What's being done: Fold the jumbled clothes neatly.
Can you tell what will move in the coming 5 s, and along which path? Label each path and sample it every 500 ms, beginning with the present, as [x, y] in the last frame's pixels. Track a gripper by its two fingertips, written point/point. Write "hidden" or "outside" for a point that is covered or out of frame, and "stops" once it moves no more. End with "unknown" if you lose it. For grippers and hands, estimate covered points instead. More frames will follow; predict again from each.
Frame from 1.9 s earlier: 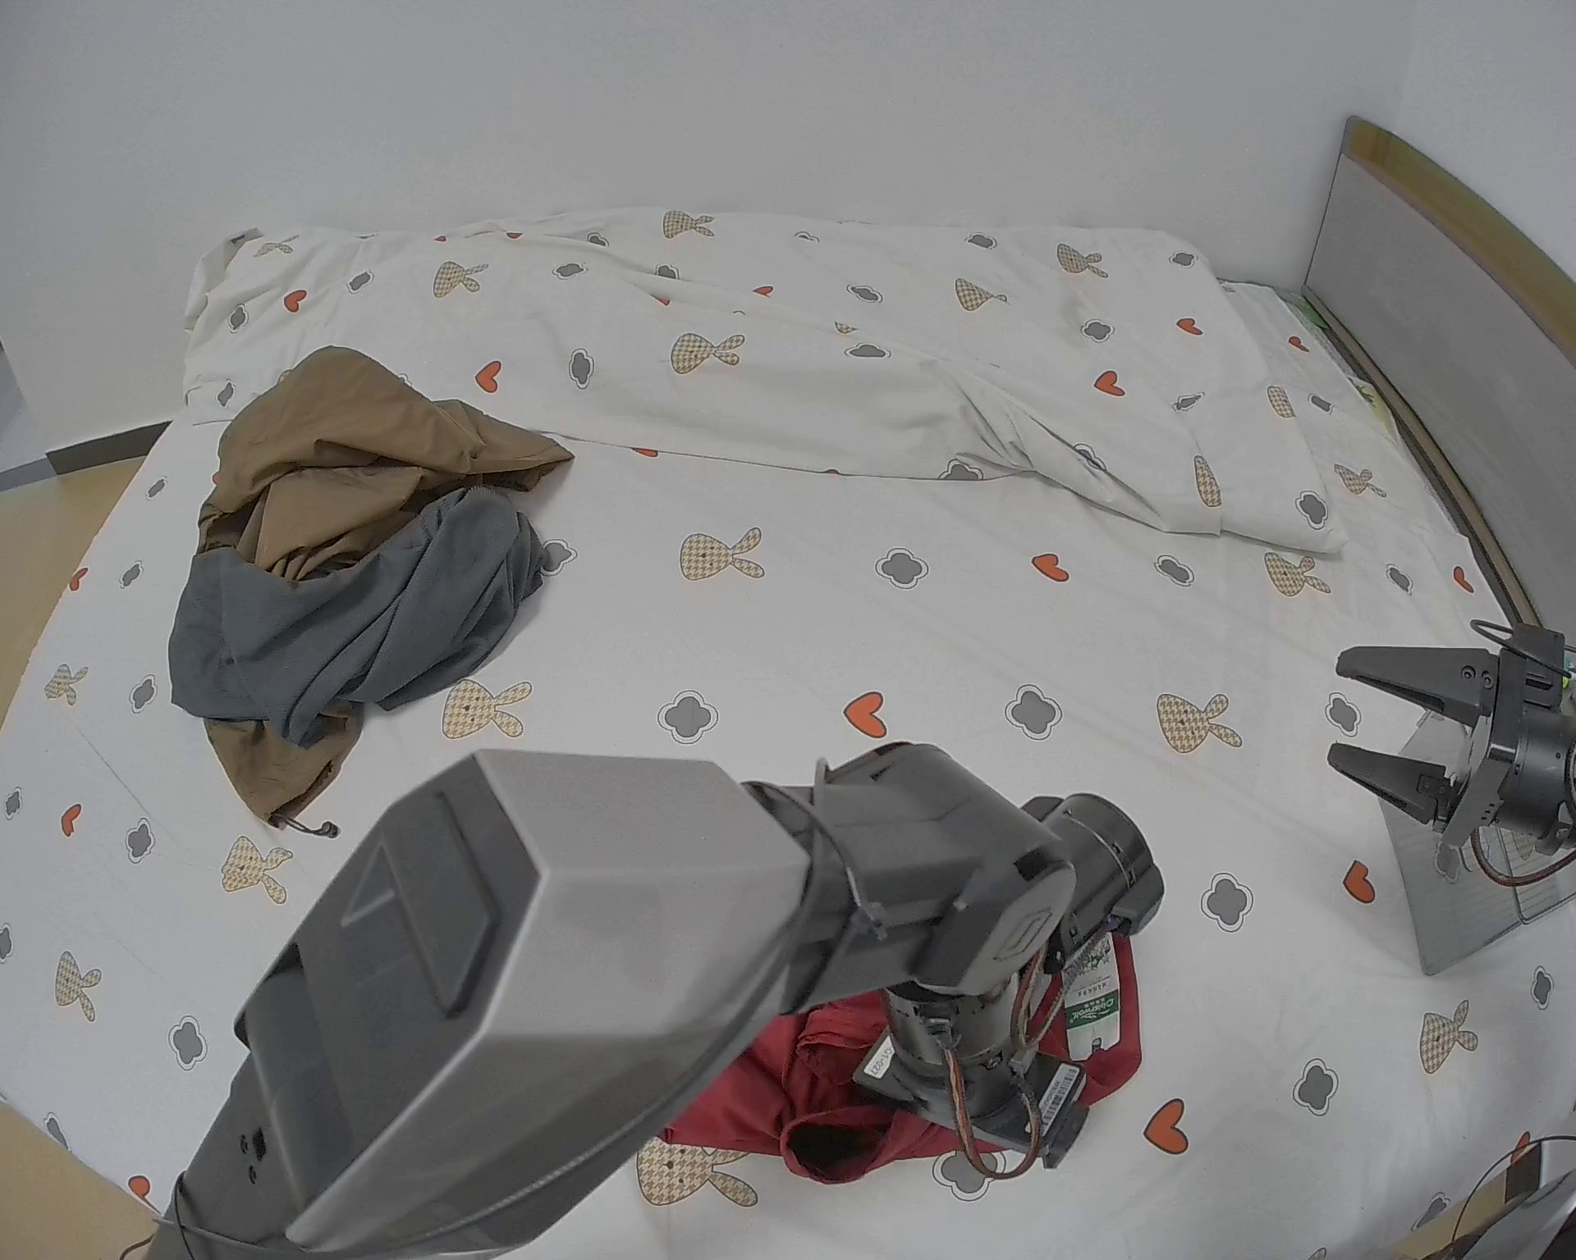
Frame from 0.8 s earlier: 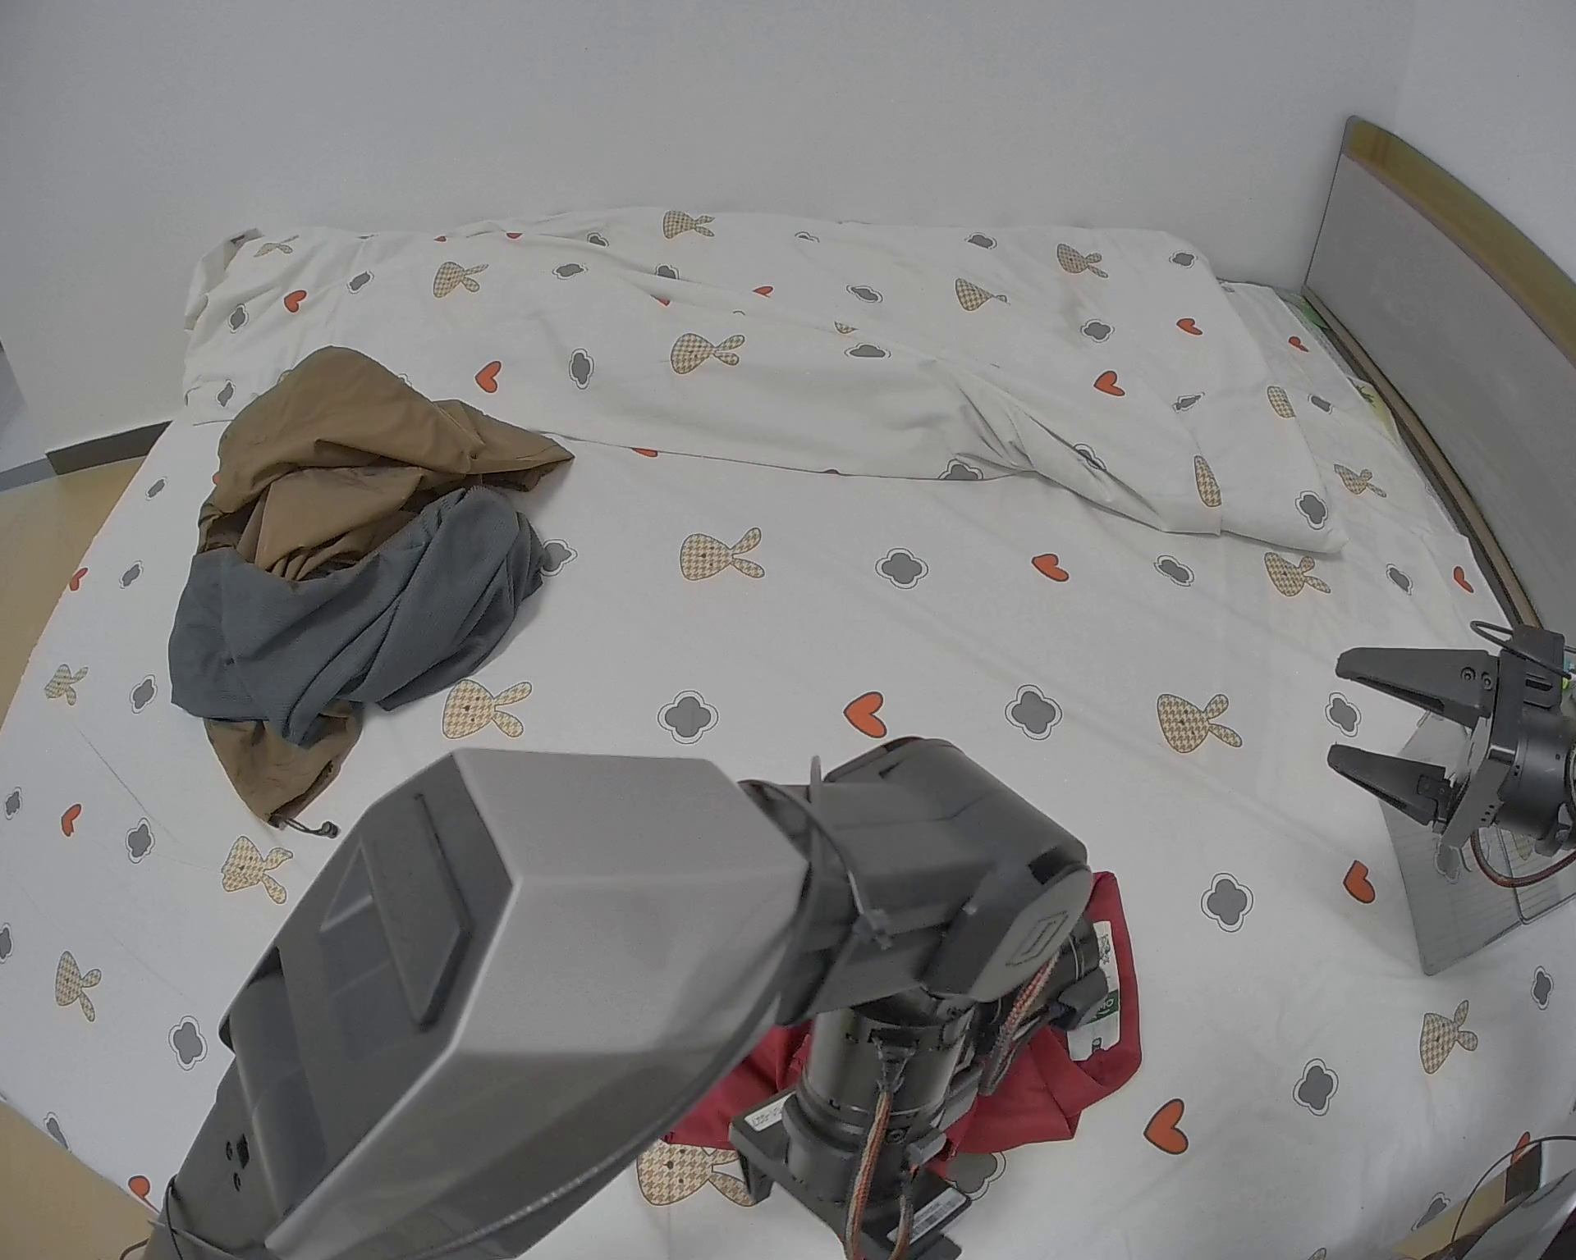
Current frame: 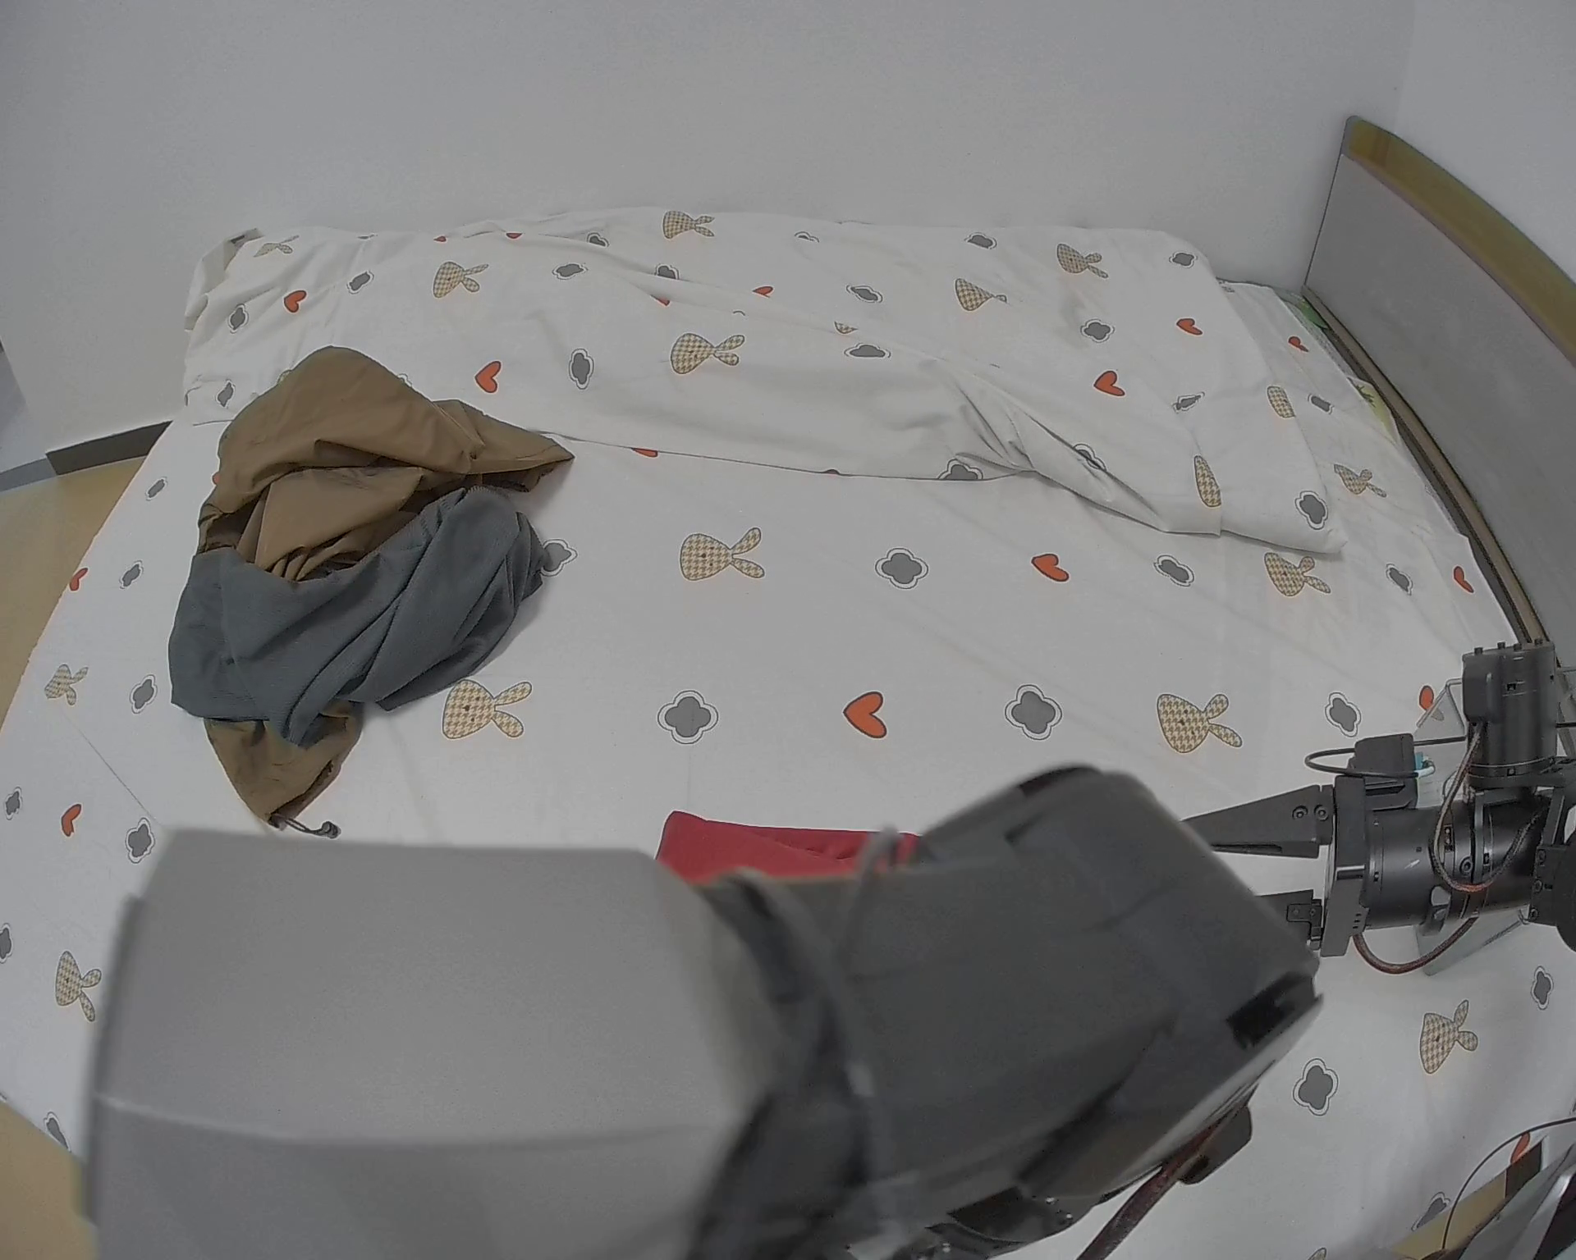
red garment: [850, 1002] [850, 1002] [850, 1002] [850, 1002] [850, 1002] [851, 1002] [855, 1003] [859, 1004] [877, 989] [894, 974] [891, 982]
robot's left gripper: [724, 1182]/outside [491, 841]/[648, 1112] [269, 622]/[414, 726] [101, 634]/[193, 661] [51, 613]/[120, 634] [50, 614]/[118, 635] [61, 622]/[129, 649] [77, 635]/[152, 667] [104, 654]/[190, 690] [120, 665]/[213, 706] [123, 667]/[218, 707]
robot's right gripper: [1177, 830]/[1197, 906] [1069, 889]/[1123, 944] [913, 1053]/[1053, 1019] [834, 1132]/[982, 1051] [831, 1124]/[969, 1035] [838, 1102]/[971, 1019] [920, 1049]/[943, 1037] [976, 1008]/[989, 1003] [1029, 928]/[1040, 927] [1041, 872]/[1065, 872] [1040, 832]/[1140, 849]

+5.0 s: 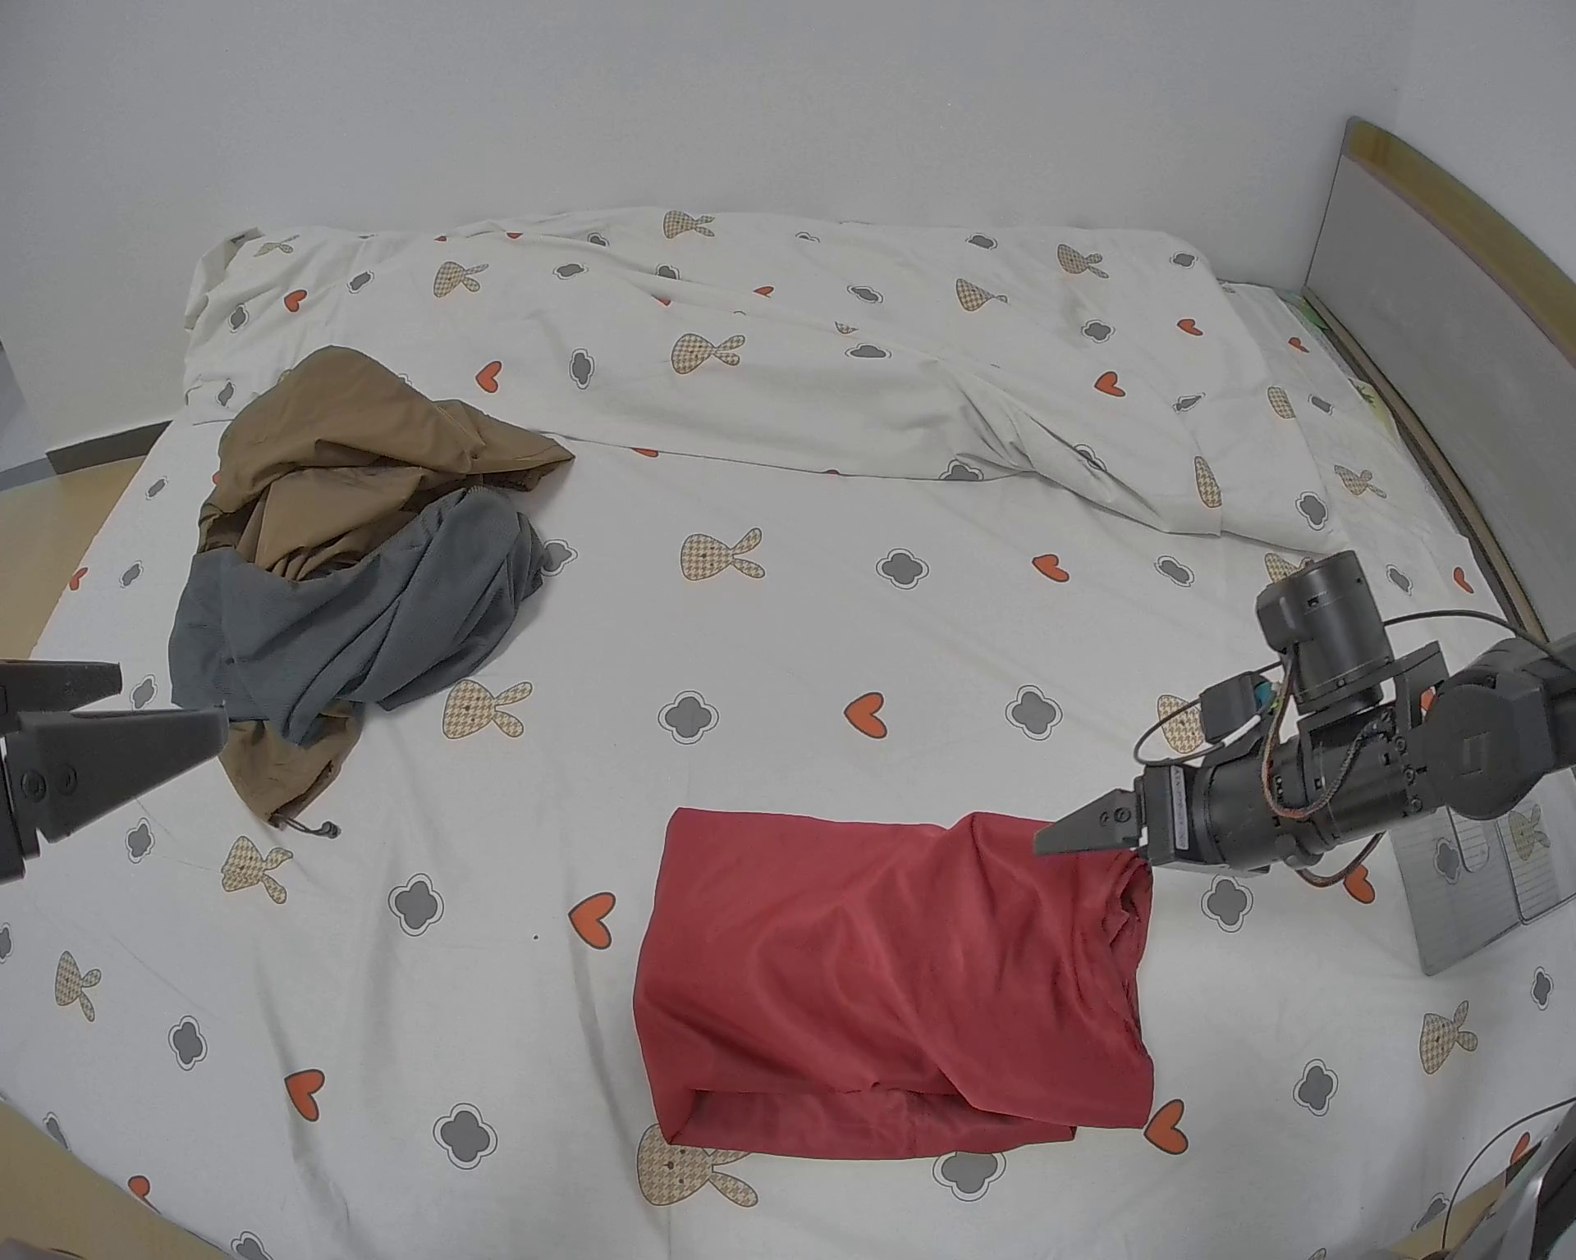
robot's left gripper: [123, 667]/[218, 707] [138, 673]/[238, 715] [156, 679]/[262, 721] [265, 751]/[396, 810] [508, 882]/[650, 960] [574, 972]/[698, 1043] [559, 1007]/[680, 1080] [522, 995]/[645, 1071] [636, 812]/[776, 864] [731, 868]/[860, 920] [715, 829]/[837, 869]
robot's right gripper: [1040, 832]/[1140, 849] [1010, 819]/[1113, 828] [968, 881]/[1072, 891] [1071, 835]/[1156, 868] [1133, 822]/[1211, 849] [1163, 862]/[1236, 881] [1165, 863]/[1237, 881] [1160, 864]/[1231, 880] [1113, 902]/[1190, 908] [954, 888]/[1051, 912] [873, 926]/[977, 950]

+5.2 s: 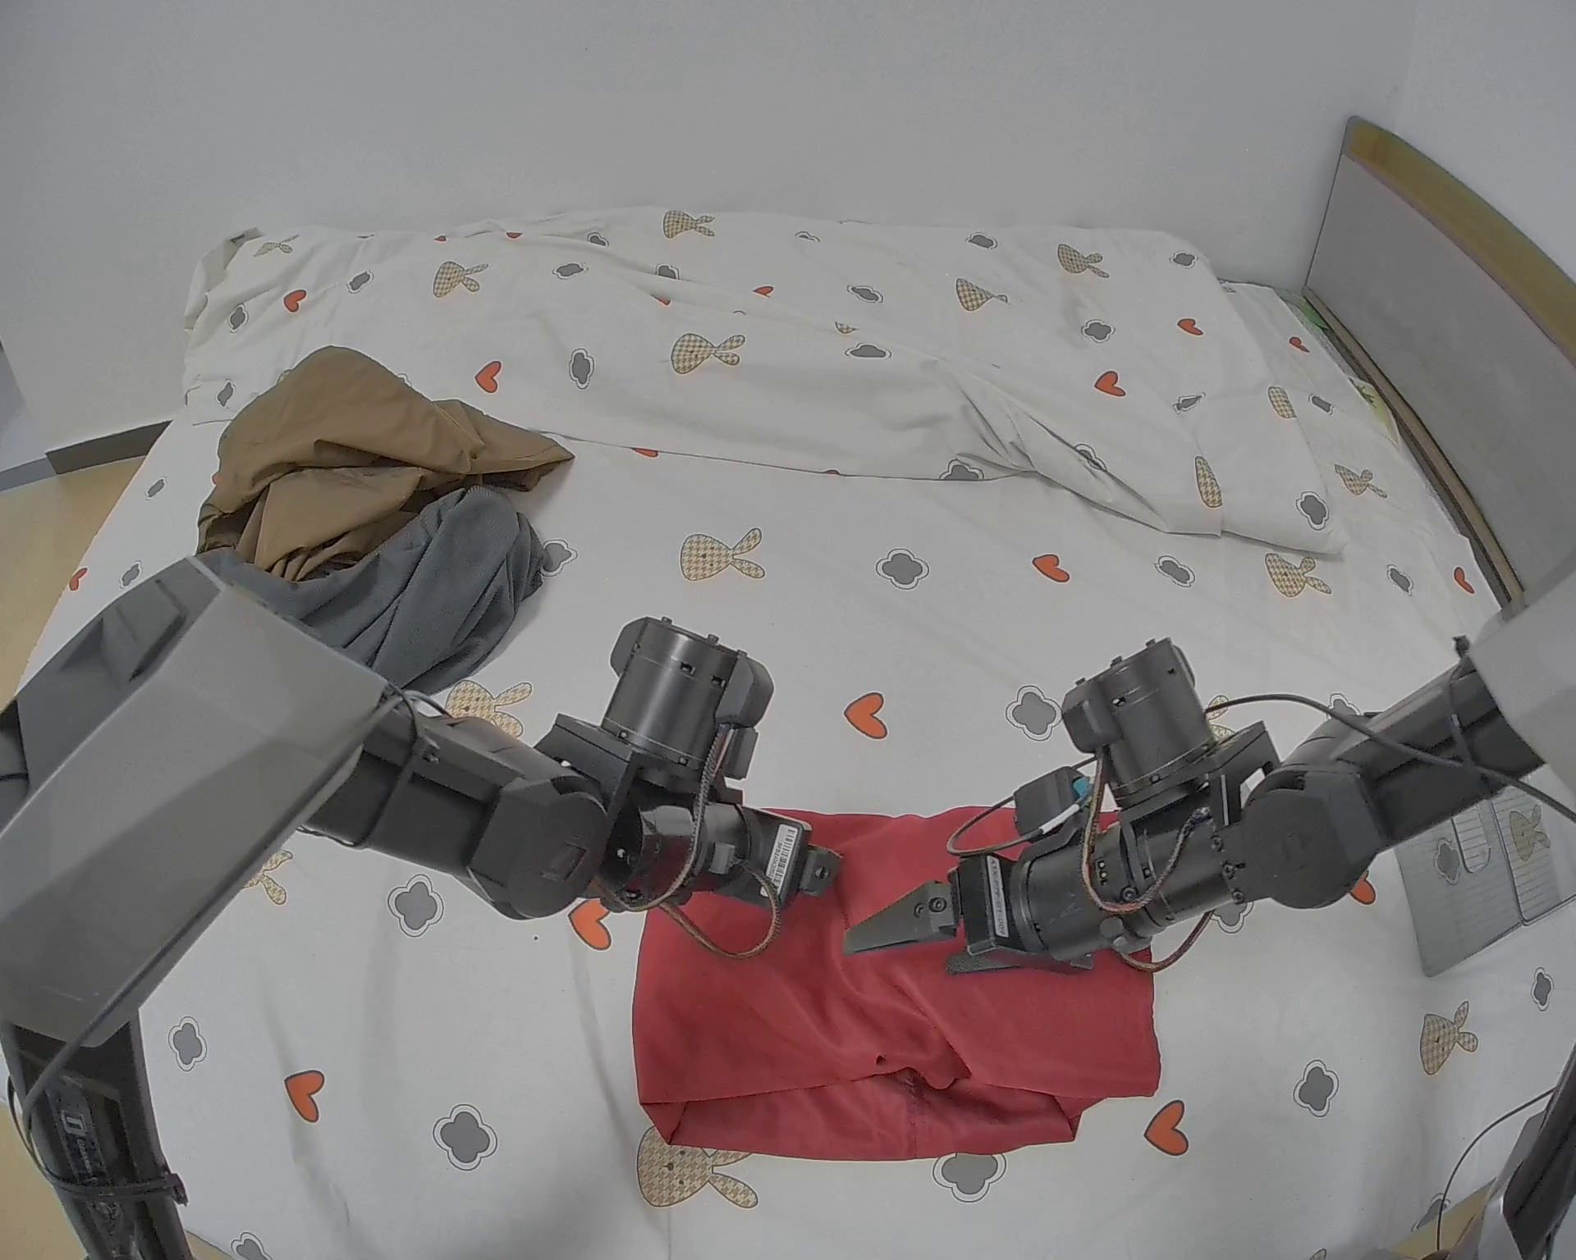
robot's left gripper: [708, 815]/[834, 854] [684, 830]/[804, 864] [628, 853]/[744, 886] [582, 795]/[706, 818] [501, 805]/[579, 846] [263, 681]/[324, 728] [420, 817]/[473, 846] [501, 904]/[514, 895] [530, 911]/[549, 889] [538, 908]/[559, 885] [562, 900]/[585, 879]
robot's right gripper: [849, 929]/[953, 953] [894, 985]/[999, 1004] [958, 1021]/[1062, 1037] [1003, 1025]/[1104, 1040] [1125, 893]/[1200, 914] [1282, 789]/[1340, 763] [1235, 852]/[1253, 870] [1145, 893]/[1174, 908] [1069, 945]/[1117, 950] [1013, 949]/[1068, 967] [989, 957]/[1043, 973]

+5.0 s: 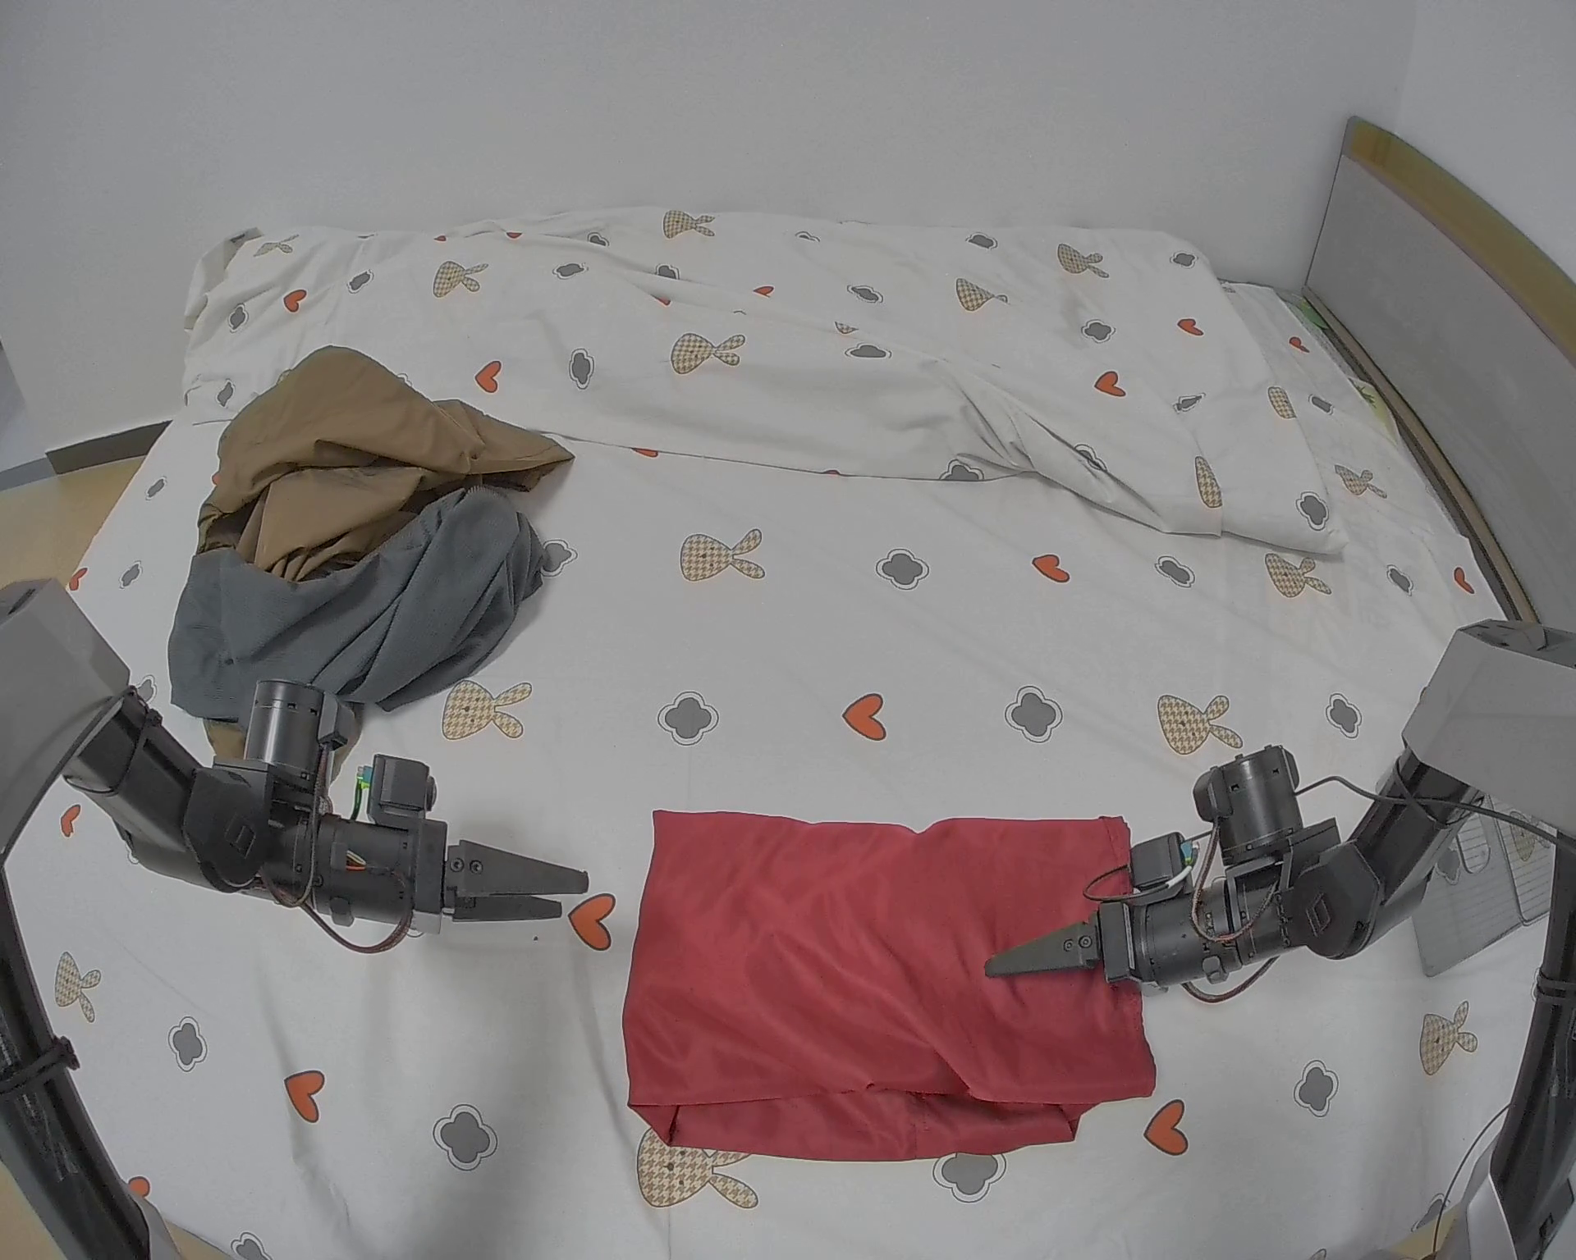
red garment: [884, 982] [884, 982] [884, 982] [880, 983] [876, 984] [872, 984] [870, 984] [869, 981] [871, 965] [874, 943] [873, 933]
robot's left gripper: [562, 900]/[585, 879] [618, 940]/[653, 922] [675, 951]/[714, 936] [757, 984]/[801, 978] [773, 979]/[818, 976] [774, 980]/[818, 977] [796, 981]/[803, 980] [799, 968]/[805, 968] [778, 957]/[785, 955] [747, 908]/[755, 905] [740, 894]/[749, 891]
robot's right gripper: [989, 957]/[1043, 973] [988, 961]/[1043, 976] [988, 962]/[1043, 977] [963, 967]/[1020, 979] [933, 955]/[989, 968] [909, 957]/[967, 967] [922, 972]/[932, 973] [918, 978]/[928, 979] [944, 945]/[954, 947] [977, 904]/[986, 906] [971, 904]/[980, 905]

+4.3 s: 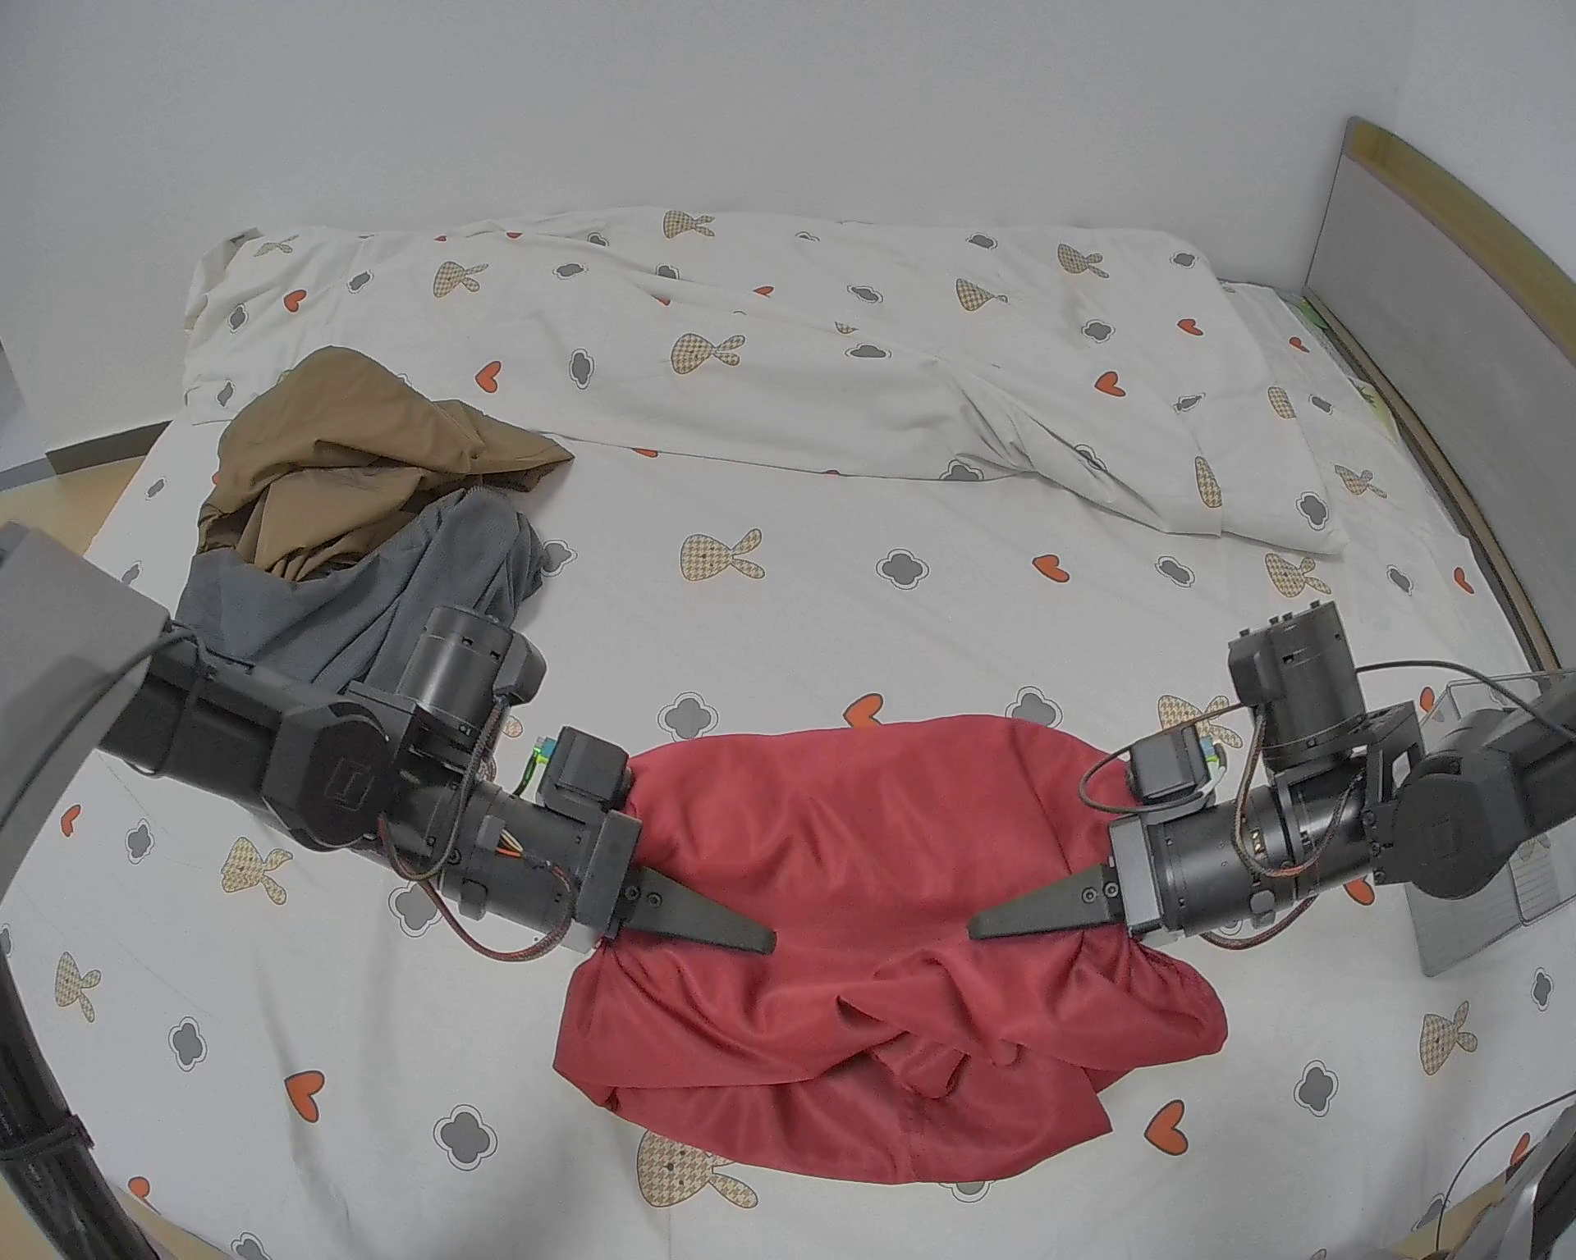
robot's left gripper: [760, 936]/[768, 933] [741, 896]/[749, 894] stops

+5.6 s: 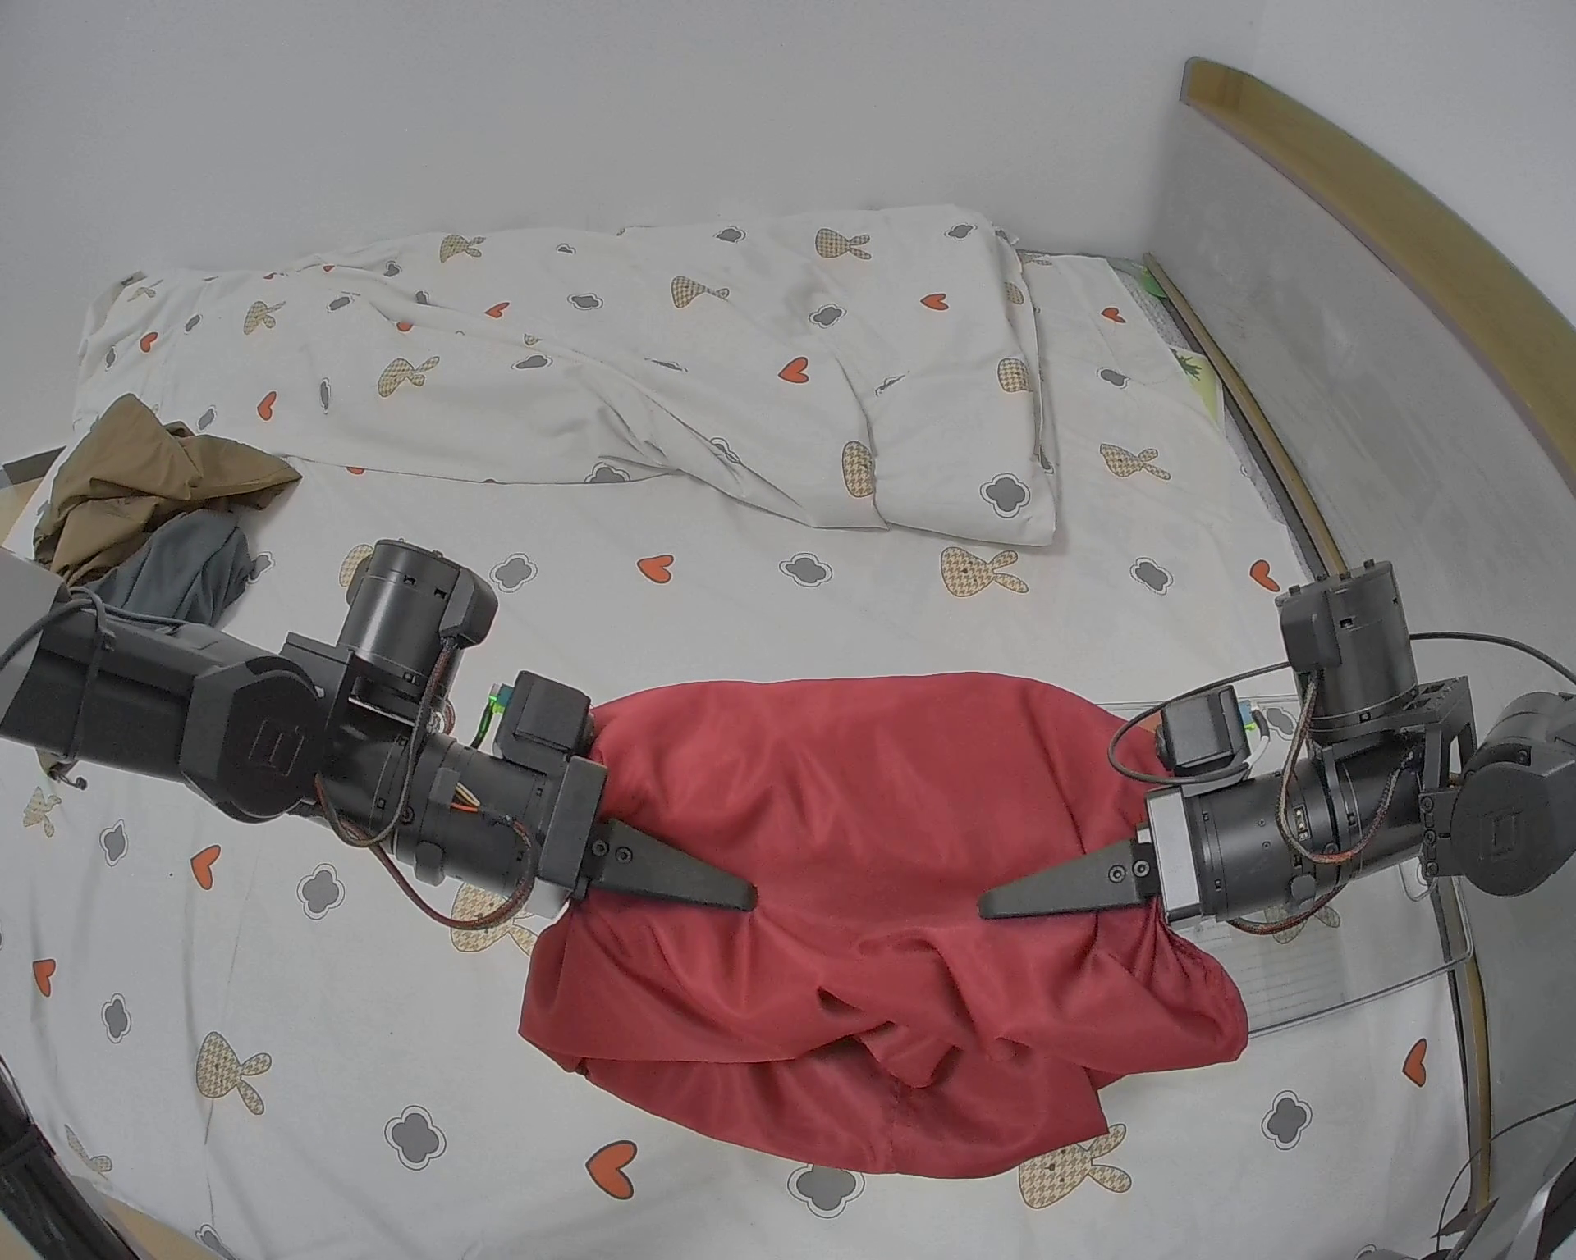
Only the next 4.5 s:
red garment: [877, 920] [877, 920] [877, 920] [879, 917] [887, 912] [892, 907] [898, 904] [906, 896] [938, 875] [1006, 837]
robot's left gripper: [740, 891]/[748, 887] [740, 891]/[749, 887] [740, 891]/[749, 887] [742, 888]/[750, 884] [743, 889]/[752, 885] [752, 877]/[761, 872] [757, 878]/[766, 874] [762, 876]/[770, 872] [814, 859]/[823, 856] [917, 831]/[928, 828]
robot's right gripper: [987, 894]/[996, 897] [988, 893]/[997, 896] [991, 891]/[1000, 893] [997, 883]/[1006, 886] [1012, 874]/[1020, 877] [1023, 862]/[1031, 866] [1029, 858]/[1036, 861] [1036, 848]/[1045, 851] [1069, 810]/[1079, 815] [1151, 735]/[1160, 743]

